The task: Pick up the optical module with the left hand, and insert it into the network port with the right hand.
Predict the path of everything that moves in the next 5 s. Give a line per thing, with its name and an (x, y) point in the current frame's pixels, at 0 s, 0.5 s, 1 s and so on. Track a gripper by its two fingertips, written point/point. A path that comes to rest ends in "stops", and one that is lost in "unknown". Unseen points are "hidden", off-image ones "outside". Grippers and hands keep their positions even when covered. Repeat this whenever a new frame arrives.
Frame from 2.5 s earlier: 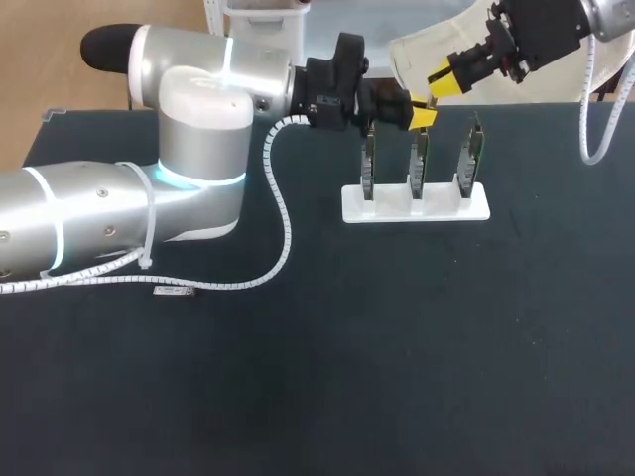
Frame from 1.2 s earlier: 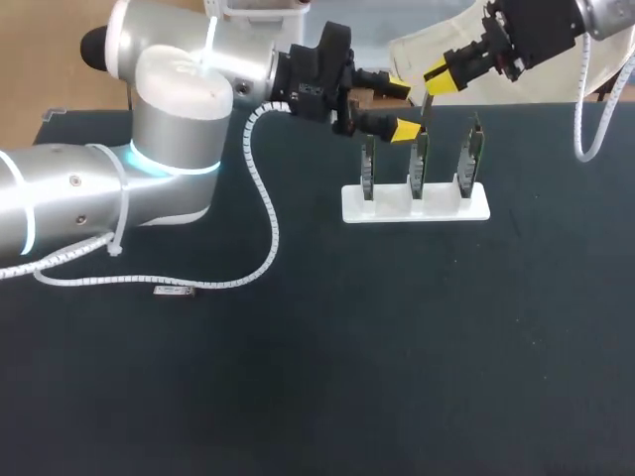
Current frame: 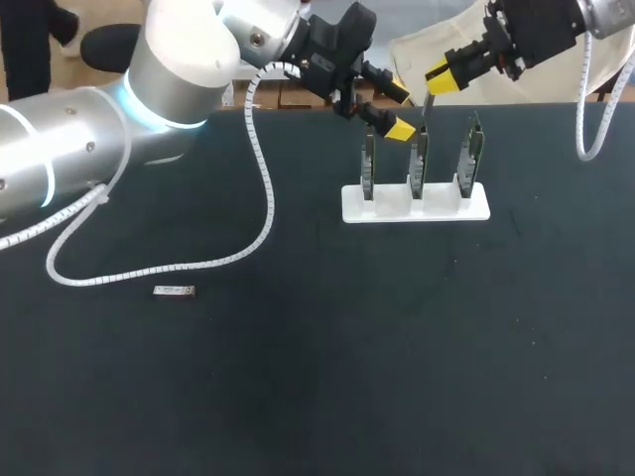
silver optical module: (429, 100) (429, 99) (429, 100) (430, 101) (430, 105) (428, 109) stops
robot's right gripper: (428, 86)/(427, 81) (428, 85)/(426, 80) (428, 85)/(427, 80) (429, 86)/(428, 81) (429, 92)/(428, 86) (428, 100)/(427, 94) (425, 103)/(423, 96) stops

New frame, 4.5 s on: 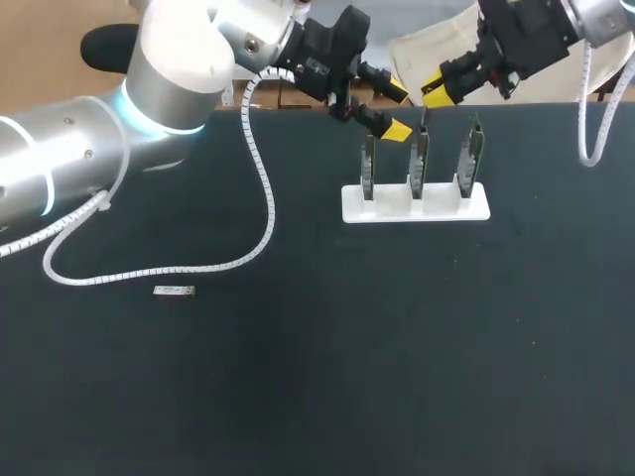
robot's right gripper: (425, 100)/(424, 93) (422, 104)/(421, 97) (423, 104)/(421, 97) (423, 104)/(422, 97) (424, 103)/(423, 96) (423, 104)/(422, 98) (422, 103)/(421, 96) (424, 103)/(423, 96) (422, 107)/(422, 100) (423, 110)/(422, 103) (423, 112)/(422, 106)

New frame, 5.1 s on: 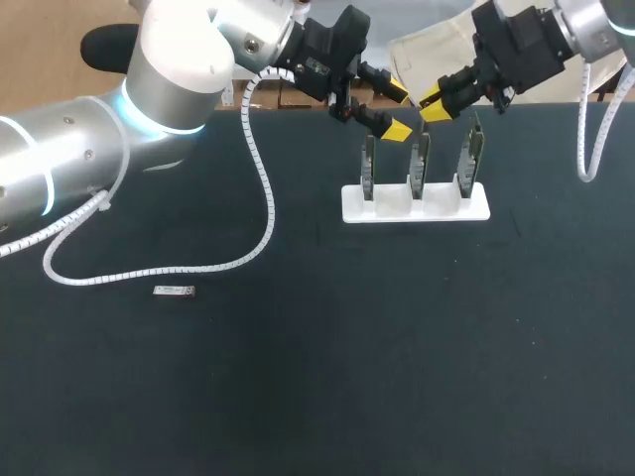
silver optical module: (424, 122) (424, 123) (424, 123) (424, 123) (424, 123) (424, 123) (424, 123) (424, 126) (423, 131) (422, 136) (422, 138)
robot's right gripper: (423, 113)/(422, 107) (423, 116)/(421, 99) (448, 111)/(443, 79) (460, 101)/(456, 77) (452, 88)/(452, 86) (437, 86)/(437, 86) (420, 92)/(420, 92) (420, 101)/(420, 100) (418, 110)/(418, 110) (418, 116)/(418, 116) (417, 118)/(417, 118)

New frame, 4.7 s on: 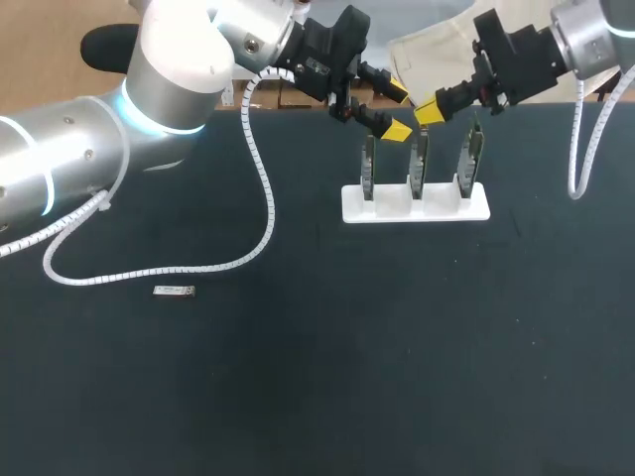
robot's left gripper: (405, 99)/(407, 133) (405, 99)/(407, 133) (405, 99)/(407, 133) (405, 99)/(407, 133) (405, 99)/(407, 133) (405, 99)/(407, 133) (405, 99)/(407, 133) (405, 99)/(407, 133) (405, 99)/(407, 133) (407, 84)/(408, 120) (366, 22)/(367, 67)
robot's right gripper: (418, 117)/(418, 117) (417, 118)/(417, 117) (434, 86)/(434, 86) (487, 87)/(487, 87) (505, 103)/(505, 103) (503, 109)/(503, 109) (502, 113)/(502, 113) (504, 120)/(499, 108) (508, 127)/(495, 101) stops

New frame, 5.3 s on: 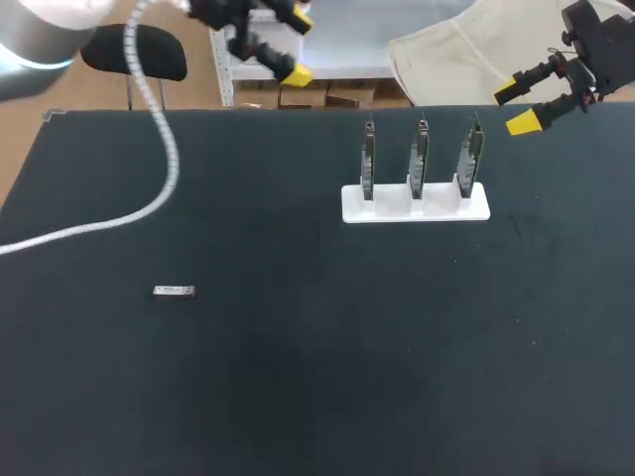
robot's left gripper: (307, 32)/(308, 77) (206, 81)/(204, 127) (183, 99)/(186, 155) (206, 162)/(195, 225) (161, 211)/(155, 268) (146, 246)/(138, 300) (168, 257)/(158, 307) (165, 265)/(154, 313) (161, 267)/(151, 313) (164, 273)/(157, 319) (166, 276)/(158, 323)

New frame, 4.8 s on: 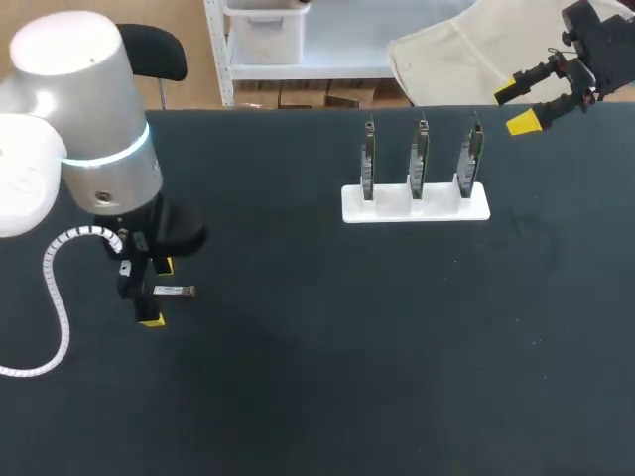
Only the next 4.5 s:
silver optical module: (175, 292) (175, 292) (175, 292) (175, 292) (175, 292) (177, 295) (200, 242) (238, 160) (232, 165) (314, 96)
robot's left gripper: (165, 274)/(157, 322) (162, 275)/(155, 321) (160, 278)/(154, 324) (163, 276)/(156, 322) (165, 280)/(159, 315) (163, 295)/(163, 302) (187, 249)/(186, 256) (227, 165)/(227, 173) (222, 171)/(222, 179) (307, 101)/(307, 110)

